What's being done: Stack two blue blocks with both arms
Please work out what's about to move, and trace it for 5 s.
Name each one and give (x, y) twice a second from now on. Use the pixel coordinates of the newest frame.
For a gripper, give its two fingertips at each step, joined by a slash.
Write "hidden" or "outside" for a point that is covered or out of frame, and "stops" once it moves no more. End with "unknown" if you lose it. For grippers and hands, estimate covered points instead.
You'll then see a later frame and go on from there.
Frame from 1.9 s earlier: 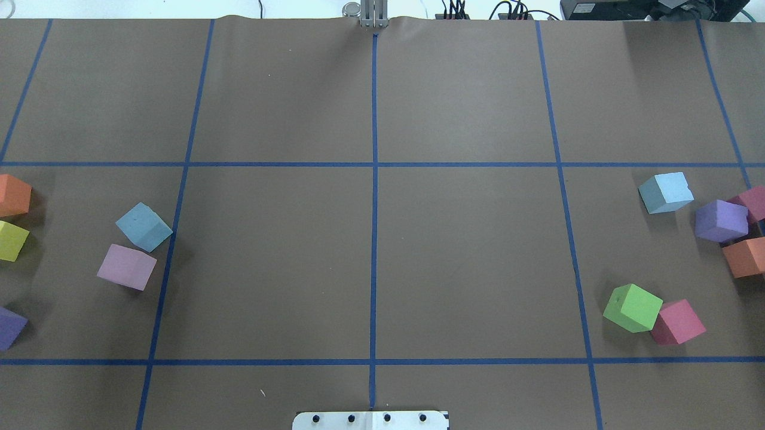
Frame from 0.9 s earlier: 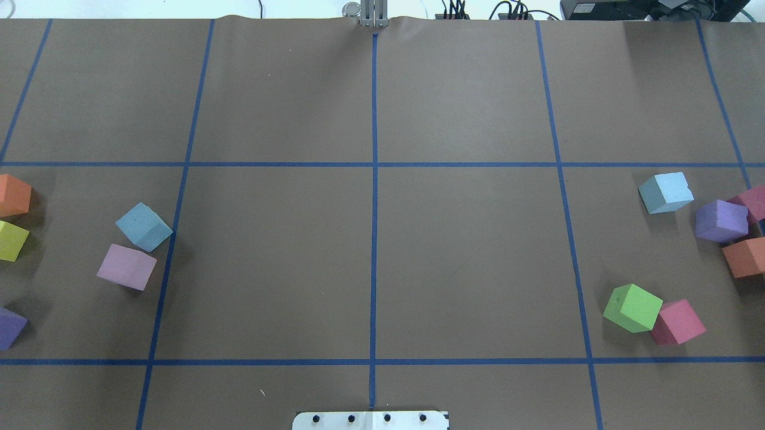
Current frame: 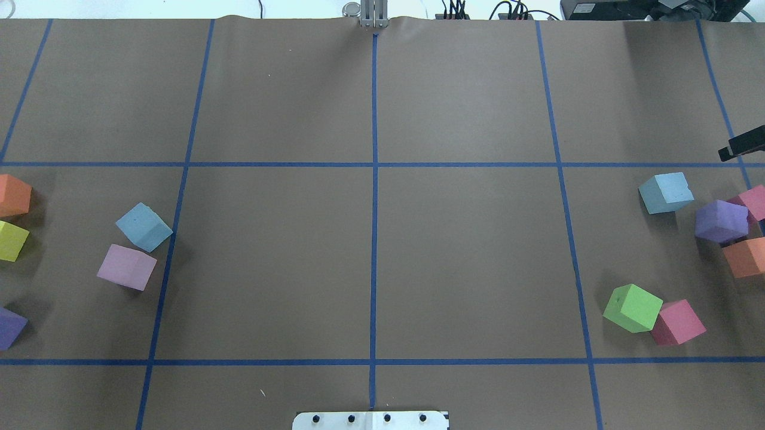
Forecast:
light blue block: (666, 192) (666, 192) (666, 192) (666, 192) (655, 188) (602, 165) (517, 167) (414, 194) (375, 217) (372, 226) (375, 229)
robot's right gripper: (722, 157)/(763, 150) (671, 174)/(711, 166) (654, 183)/(692, 174) (648, 196)/(686, 187) (646, 198)/(671, 190) (603, 169)/(626, 161) (497, 162)/(523, 161) (394, 193)/(423, 197) (353, 220)/(381, 222) (359, 229)/(386, 229) (361, 232)/(388, 231)

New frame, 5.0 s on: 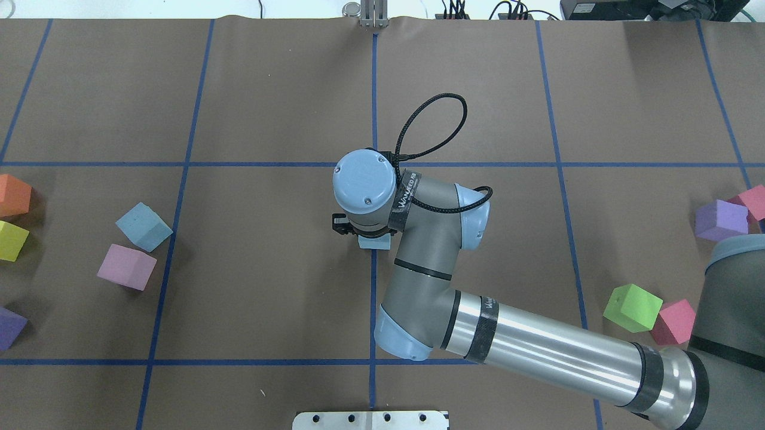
robot's left gripper: outside outside outside outside outside/(14, 80) (83, 112)/(114, 137) (123, 164)/(151, 191) (119, 191)/(147, 219) (119, 200)/(147, 226) (128, 209)/(155, 233) (129, 218)/(157, 240)
robot's right gripper: (361, 232)/(388, 231) (350, 224)/(395, 222) (403, 168)/(453, 169) (537, 90)/(588, 88) (706, 91)/(756, 84) outside outside stops

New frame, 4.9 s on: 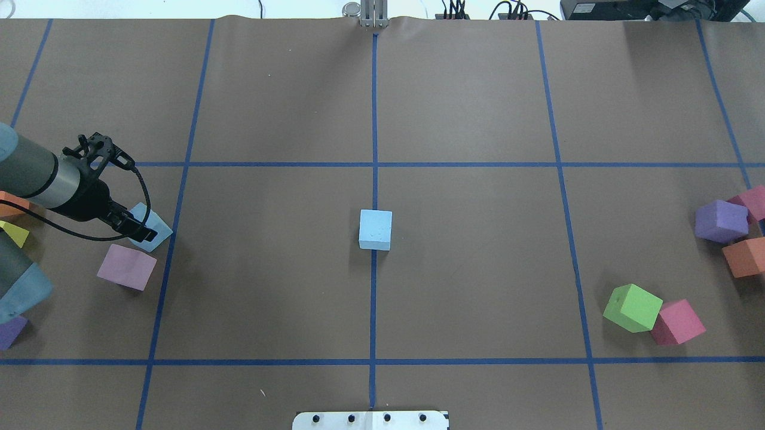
light blue block: (143, 227) (151, 234) (181, 221) (230, 209) (317, 207) (370, 207) (377, 210) (375, 214) stops
robot's left gripper: (127, 215)/(155, 237) (142, 227)/(169, 248) (160, 228)/(178, 242) (224, 206)/(247, 214) (314, 207)/(344, 211) (366, 208)/(396, 210) (361, 213)/(390, 216) (359, 215)/(389, 217) (355, 220)/(397, 223) (354, 213)/(402, 217) (295, 173)/(347, 184)

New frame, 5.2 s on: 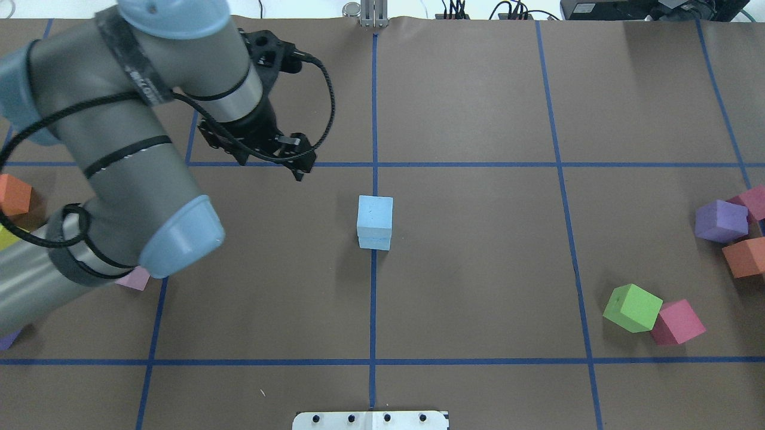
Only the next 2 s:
robot's left gripper: (249, 161)/(300, 175) (96, 116)/(139, 143) outside outside outside

